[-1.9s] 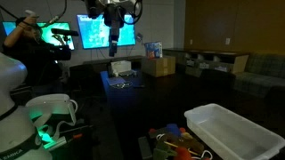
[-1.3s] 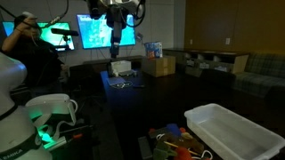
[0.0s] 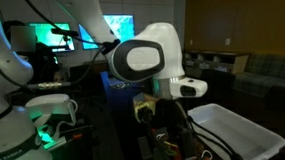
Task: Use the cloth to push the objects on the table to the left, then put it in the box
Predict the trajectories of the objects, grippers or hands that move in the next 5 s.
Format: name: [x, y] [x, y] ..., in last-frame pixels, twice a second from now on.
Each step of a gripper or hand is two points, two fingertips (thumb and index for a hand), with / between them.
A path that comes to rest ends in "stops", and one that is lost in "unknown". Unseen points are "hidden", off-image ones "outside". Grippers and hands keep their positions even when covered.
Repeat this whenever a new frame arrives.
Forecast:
grey rectangular block: [145, 148] [145, 148] [145, 148] [145, 148] [145, 148] [145, 148] [145, 148] [145, 148] [145, 148] [144, 146] [140, 141]
gripper: outside/[174, 143] outside outside outside outside outside outside outside outside outside outside

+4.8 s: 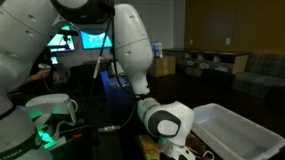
white cloth: hidden [143, 157] [141, 148] [137, 136] [134, 127] [134, 127] [135, 129] [139, 143] [155, 158] hidden hidden
grey rectangular block: [142, 145] [135, 135] [131, 127] [128, 121] [126, 116] stops
human hand holding controller: [46, 69]/[50, 71] [54, 67]/[58, 69] [61, 66]/[65, 67] [66, 65]/[70, 66] [70, 64]/[74, 65] outside outside outside outside outside [43, 76]/[47, 79]
gripper: outside outside [140, 144]/[139, 143] [136, 127]/[135, 126] [138, 117]/[137, 116] [136, 114]/[136, 112] [133, 120]/[133, 119] [139, 136]/[139, 134] outside outside outside

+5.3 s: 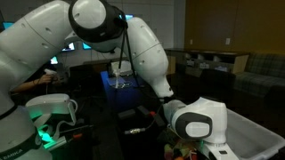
white cloth: hidden hidden [163, 156] [156, 147] [146, 133] [140, 121] [141, 119] [143, 121] [149, 136] hidden hidden
brown plush toy: [192, 140] [189, 138] [185, 132] [180, 124] [177, 118] [178, 116] [178, 116] [178, 116] [178, 116] [178, 116] hidden
orange plush toy with green leaves: [177, 144] [175, 140] [170, 131] [163, 120] [160, 112] stops
white-handled scissors: hidden [204, 155] [194, 146] [185, 138] [177, 131] [174, 127] stops
human hand holding controller: [49, 75]/[53, 77] [51, 71]/[55, 73] [59, 70]/[63, 72] [66, 69]/[70, 70] [72, 66]/[76, 68] [72, 63]/[76, 65] [63, 55]/[67, 56] [48, 50]/[52, 53] [35, 54]/[39, 56] [40, 64]/[43, 67] [47, 72]/[51, 75]
gripper: outside outside outside [167, 145]/[168, 144] [156, 128]/[157, 127] [149, 116]/[149, 115] [151, 113]/[151, 112] [153, 114]/[152, 113] [155, 127]/[155, 126] outside/[177, 158] outside

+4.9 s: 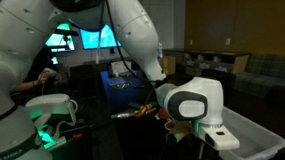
white cloth: hidden hidden hidden hidden [172, 142] [163, 130] [155, 120] [151, 116] [155, 121] [162, 137] [169, 150]
brown plush toy: hidden [178, 116] [178, 116] [177, 115] [175, 112] [172, 108] [172, 104] [171, 102] [171, 102] [171, 102] hidden
orange plush toy with green leaves: [161, 111] [161, 111] [161, 111] [161, 111] [161, 110] [160, 107] [156, 103] [154, 101] [154, 101] [154, 101] hidden
white-handled scissors: [174, 127] [174, 127] [174, 127] [173, 127] [169, 124] [164, 120] hidden hidden hidden [152, 107] [152, 107]
human hand holding controller: [46, 72]/[49, 75] [54, 72]/[58, 75] [57, 68]/[61, 69] [64, 67]/[68, 68] [71, 66]/[75, 67] [74, 63]/[78, 65] [74, 60]/[78, 61] [67, 56]/[70, 57] [54, 56]/[57, 58] [49, 62]/[53, 65] [56, 69]/[60, 72]
gripper: outside outside outside [199, 155]/[201, 154] [185, 137]/[186, 135] [174, 123]/[175, 122] [160, 111]/[161, 110] [160, 109]/[161, 108] [166, 115]/[167, 114] [170, 134]/[171, 133] outside

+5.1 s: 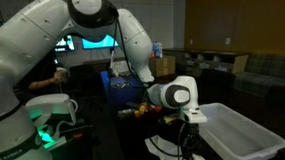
white cloth: [171, 152] [175, 152] [179, 148] [176, 138] [170, 128] [164, 119] [161, 114] [164, 105] [181, 94] [208, 90] [228, 99]
human hand holding controller: [59, 71]/[63, 73] [66, 74]/[70, 76] [70, 72]/[74, 74] [73, 69]/[76, 71] [77, 67]/[81, 69] [84, 66]/[87, 68] outside outside [72, 37]/[76, 39] [80, 35]/[84, 36] [84, 43]/[88, 45]
gripper: outside outside/[197, 158] [198, 152]/[199, 151] [193, 140]/[194, 138] [183, 128]/[184, 127] [176, 117]/[176, 116] [172, 110]/[172, 109] [170, 97]/[170, 96] [183, 84]/[183, 83] [209, 76]/[209, 75] [228, 83]/[228, 82]

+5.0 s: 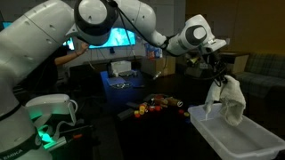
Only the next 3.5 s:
white cloth: [228, 99] [231, 138] stops
human hand holding controller: [84, 43]/[88, 45] outside outside outside outside [19, 30]/[23, 32] [24, 41]/[28, 42] [28, 42]/[33, 43]
gripper: [228, 83]/[228, 82] [229, 98]/[231, 94] [216, 91]/[214, 86] [203, 82]/[197, 79] [182, 82]/[173, 79] [157, 85]/[151, 81] [143, 94]/[138, 86] unknown

